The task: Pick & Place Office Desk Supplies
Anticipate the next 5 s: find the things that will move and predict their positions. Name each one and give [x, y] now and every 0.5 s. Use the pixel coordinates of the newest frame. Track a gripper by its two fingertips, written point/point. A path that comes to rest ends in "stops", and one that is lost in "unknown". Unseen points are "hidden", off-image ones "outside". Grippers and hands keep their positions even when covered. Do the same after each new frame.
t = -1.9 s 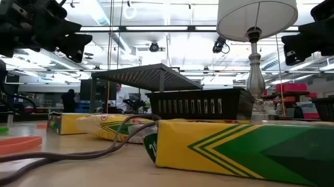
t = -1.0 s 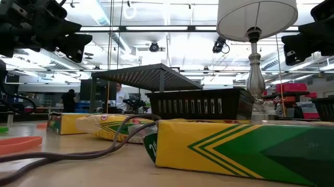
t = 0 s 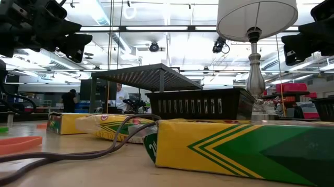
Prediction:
robot's left gripper: [92, 38]/[81, 29] [92, 38]/[81, 29] [92, 38]/[81, 29] [92, 38]/[81, 28] [97, 46]/[88, 38] [98, 47]/[90, 38] [98, 55]/[90, 48] [104, 67]/[99, 59] [105, 65]/[99, 58] stops
robot's right gripper: [300, 29]/[282, 39] [300, 29]/[282, 39] [298, 30]/[282, 39] outside/[281, 11] outside outside/[297, 5] [256, 66]/[252, 70] [240, 99]/[233, 96] [261, 119]/[249, 114] [255, 131]/[244, 126] [255, 134]/[250, 132]

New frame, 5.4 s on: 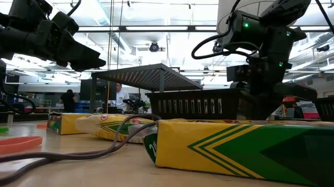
purple coil bracelet: hidden hidden [224, 74] [213, 60] hidden hidden hidden hidden hidden hidden hidden
robot's left gripper: [105, 63]/[99, 56] [105, 63]/[99, 56] [106, 60]/[100, 54] [107, 57]/[101, 50] stops
robot's right gripper: [255, 134]/[254, 134] [253, 107]/[253, 107] [234, 66]/[234, 66] [227, 74]/[226, 74] [225, 96]/[211, 98] [222, 84]/[208, 82] [231, 109]/[222, 105] [223, 122]/[218, 118] [224, 127]/[220, 123] [222, 125]/[222, 125] [226, 118]/[226, 118]

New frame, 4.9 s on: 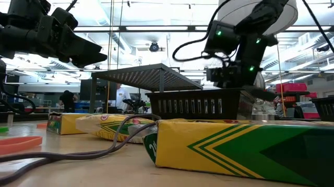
robot's right gripper: [227, 123]/[227, 123] [213, 78]/[212, 78] [219, 69]/[219, 69] [225, 91]/[219, 93] [223, 93]/[210, 95] [226, 89]/[217, 86] [246, 116]/[239, 111] [248, 126]/[243, 122] [249, 129]/[246, 128] [247, 129]/[247, 129] [239, 114]/[239, 114]

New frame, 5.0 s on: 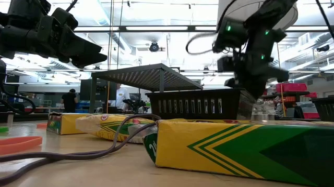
blue coil bracelet: hidden [216, 77] [210, 65] [210, 87] [207, 100] hidden hidden hidden hidden hidden hidden
robot's right gripper: [239, 114]/[239, 114] [219, 67]/[219, 67] [221, 54]/[221, 54] [223, 85]/[223, 85] [225, 85]/[216, 90] [208, 90]/[200, 90] [206, 101]/[201, 99] [208, 114]/[204, 112] [207, 122]/[203, 119] [206, 125]/[203, 122] [208, 127]/[207, 127]

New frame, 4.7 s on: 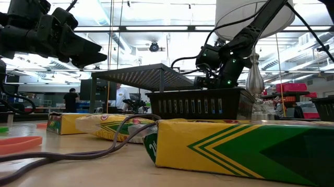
green coil bracelet: hidden hidden hidden [201, 86] [196, 48] [205, 68] hidden hidden hidden hidden hidden
robot's right gripper: [206, 127]/[203, 124] [208, 128]/[208, 128] [208, 116]/[207, 116] [207, 80]/[207, 80] [203, 47]/[203, 47] [216, 74]/[216, 74] [222, 101]/[219, 101] [220, 98]/[209, 101] [212, 90]/[206, 89] [217, 99]/[214, 96] [221, 110]/[220, 107]

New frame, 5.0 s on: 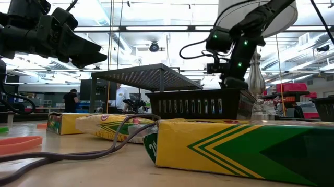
blue coil bracelet: hidden hidden hidden hidden hidden hidden [192, 43] [190, 18] [208, 42] [211, 52] [206, 87]
robot's right gripper: [221, 110]/[220, 107] [221, 117]/[221, 114] [222, 126]/[222, 122] [225, 127]/[225, 127] [223, 126]/[223, 126] [214, 97]/[214, 97] [190, 35]/[189, 36] [202, 6]/[202, 6] [218, 35]/[218, 36] [221, 39]/[221, 39] [212, 78]/[211, 78]

